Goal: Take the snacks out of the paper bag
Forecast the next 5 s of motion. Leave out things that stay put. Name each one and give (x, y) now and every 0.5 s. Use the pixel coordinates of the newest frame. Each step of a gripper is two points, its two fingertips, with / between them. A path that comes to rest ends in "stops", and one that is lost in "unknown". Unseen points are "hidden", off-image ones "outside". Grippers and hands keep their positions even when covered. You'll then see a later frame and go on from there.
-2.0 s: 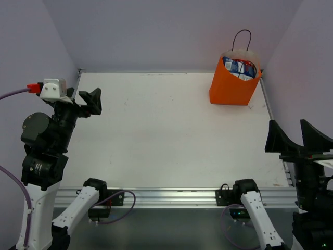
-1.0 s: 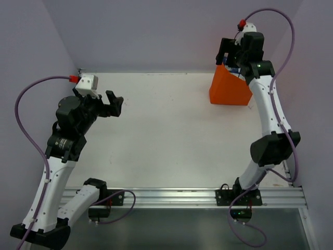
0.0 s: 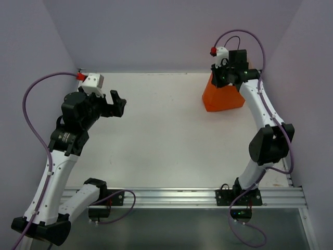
orange paper bag: (227, 87) (201, 116) (201, 116) (201, 116) (201, 116) (200, 115) (200, 114) (201, 118) (205, 122) (205, 124) (206, 124)
blue and white snack packet: hidden (201, 109) (201, 110) (201, 110) (201, 110) (199, 109) (198, 110) (200, 117) (206, 123) (208, 127) (209, 126)
teal Fox's candy packet: hidden hidden (217, 115) (218, 114) (218, 110) (214, 104) (210, 101) (209, 103) (211, 106) stops
large red snack packet: hidden (192, 101) (191, 102) (191, 102) (191, 102) (187, 105) (183, 111) (185, 123) (190, 133) (193, 136) (195, 136)
robot's left gripper: (106, 97)/(125, 100) (106, 95)/(125, 99) (106, 93)/(126, 97) (109, 94)/(128, 97) (111, 94)/(130, 98) (118, 91)/(135, 96) (142, 94)/(158, 101) (173, 103)/(187, 110) (185, 115)/(199, 121) (190, 122)/(205, 127) (195, 124)/(208, 128)
robot's right gripper: (212, 83)/(212, 83) (199, 116)/(200, 115) (198, 103)/(214, 93) (221, 101)/(240, 105) (217, 111)/(226, 115) (225, 107)/(225, 107) (214, 97)/(214, 97) (208, 97)/(208, 97) (215, 98)/(215, 98) (215, 100)/(215, 100) (216, 100)/(216, 100)

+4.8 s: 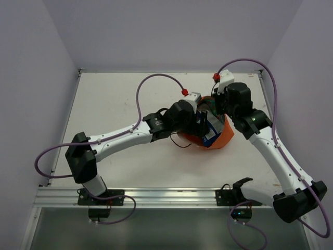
orange paper bag: (206, 124) (206, 124) (207, 123) (207, 122) (210, 121) (215, 117) (216, 116) (210, 119) (207, 122) (205, 123) (204, 124)
blue and white snack packet: (209, 127) (209, 124) (176, 104) (131, 90) (122, 107) stops
teal Fox's candy packet: (212, 108) (214, 108) (215, 108) (216, 109) (218, 109) (222, 107) (222, 107) (217, 109) (211, 112) (207, 113) (206, 114)
purple Fox's candy packet: hidden hidden hidden (203, 123) (205, 121) (209, 117) (210, 116) (205, 121) (203, 126) hidden hidden
purple Fox's candy packet: hidden hidden hidden (221, 128) (223, 128) (227, 125) (227, 124) (222, 127) (217, 128) hidden hidden
small red snack packet: hidden hidden hidden (209, 115) (209, 113) (213, 110) (213, 110) (208, 113) (205, 116) (203, 119) (203, 120)
large red snack packet: (194, 136) (197, 136) (197, 133) (197, 130) (199, 127) (205, 121) (206, 119) (200, 128) (198, 134) (195, 137) (194, 137)
robot's left gripper: (193, 126)/(208, 130) (204, 122)/(204, 122) (194, 110)/(194, 110) (126, 93)/(126, 93) (120, 105)/(120, 105) (110, 98)/(125, 95) (132, 93)/(146, 95) (164, 94)/(177, 101) (194, 112)/(200, 129) (202, 108)/(203, 124) (211, 106)/(210, 119)
robot's right gripper: (216, 100)/(216, 100) (215, 101)/(216, 101) (219, 100)/(220, 100) (220, 100)/(220, 100) (219, 99)/(219, 99) (224, 97)/(226, 98) (229, 96)/(229, 96) (221, 99)/(221, 99) (214, 102)/(214, 102) (211, 103)/(211, 103) (210, 103)/(211, 103)

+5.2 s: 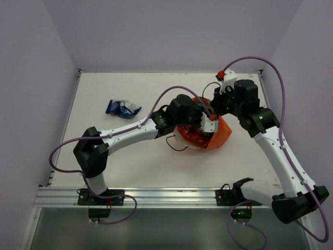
teal Fox's candy packet: (206, 114) (207, 118) (164, 87) (143, 112) (142, 116) stops
purple Fox's candy packet: hidden (215, 130) (220, 126) (220, 126) (220, 126) (218, 126) stops
robot's left gripper: (211, 112)/(211, 116) (205, 113)/(205, 113) (154, 83)/(154, 83) (140, 107)/(143, 108) (148, 85)/(162, 97) (191, 111)/(191, 132) (196, 127)/(194, 143) (201, 136)/(197, 148) (202, 125)/(198, 140) (203, 125)/(200, 138) (207, 131)/(206, 134)
robot's right gripper: (211, 103)/(211, 103) (214, 102)/(214, 102) (218, 101)/(218, 100) (217, 101)/(217, 101) (217, 101)/(217, 101) (214, 103)/(214, 103) stops

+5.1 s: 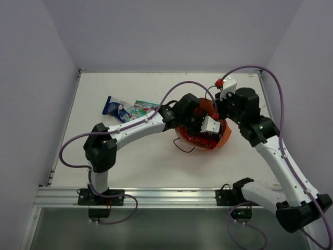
purple Fox's candy packet: hidden (196, 115) (146, 109) (129, 139) (120, 143) stops
robot's left gripper: (206, 133)/(206, 133) (198, 117)/(198, 117) (141, 105)/(141, 105) (120, 130)/(120, 130) (112, 115)/(130, 114) (175, 109)/(188, 114) (207, 131)/(219, 138) (211, 127)/(223, 131) (215, 123)/(227, 126) (218, 124)/(224, 125) (217, 126)/(217, 126)
robot's right gripper: (214, 104)/(214, 104) (217, 102)/(217, 102) (222, 102)/(222, 101) (222, 102)/(222, 102) (220, 102)/(221, 102) (218, 102)/(218, 102) (216, 102)/(216, 102) (215, 104)/(215, 104) (220, 102)/(220, 102) (216, 105)/(217, 105) (217, 104)/(217, 104)

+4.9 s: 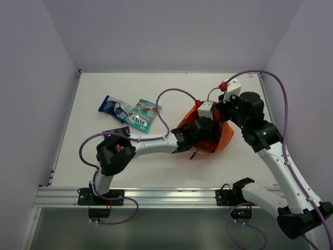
purple Fox's candy packet: hidden (202, 115) (188, 118) (172, 129) (175, 125) stops
robot's left gripper: (218, 126)/(218, 126) (213, 114)/(213, 114) (161, 96)/(161, 96) (154, 125)/(158, 126) (164, 104)/(181, 114) (199, 120)/(202, 140) (204, 129)/(202, 145) (205, 127)/(203, 140) (206, 118)/(204, 128) (206, 123)/(204, 134) (206, 124)/(203, 138)
robot's right gripper: (217, 104)/(217, 104) (222, 102)/(222, 102) (227, 101)/(227, 101) (225, 102)/(225, 102) (223, 102)/(223, 102) (222, 103)/(222, 102) (220, 105)/(220, 104) (220, 106)/(220, 106) stops

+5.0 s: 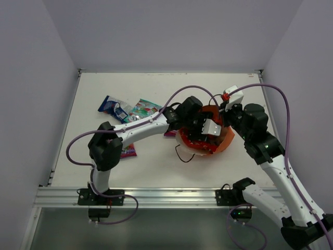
small red snack packet: (207, 127) (207, 128) (208, 117) (175, 84) (164, 88) (163, 92) stops
large red snack packet: (199, 142) (199, 143) (202, 139) (202, 135) (202, 135) (202, 136) (203, 138) (204, 141) (205, 140) (204, 122) (168, 74)
robot's left gripper: (206, 123)/(203, 138) (206, 129)/(206, 129) (201, 115)/(201, 115) (160, 74)/(160, 74) (165, 84)/(165, 85) (166, 66)/(179, 82) (202, 100)/(202, 123) (208, 127)/(204, 146) (206, 138)/(206, 138) (206, 112)/(206, 112) (164, 54)/(164, 54)
robot's right gripper: (219, 107)/(219, 107) (218, 106)/(219, 106) (224, 104)/(224, 104) (227, 102)/(227, 102) (226, 102)/(226, 102) (224, 102)/(224, 102) (222, 103)/(222, 103) (221, 104)/(221, 104) (221, 104)/(221, 104) (220, 104)/(221, 104) (223, 105)/(223, 104)

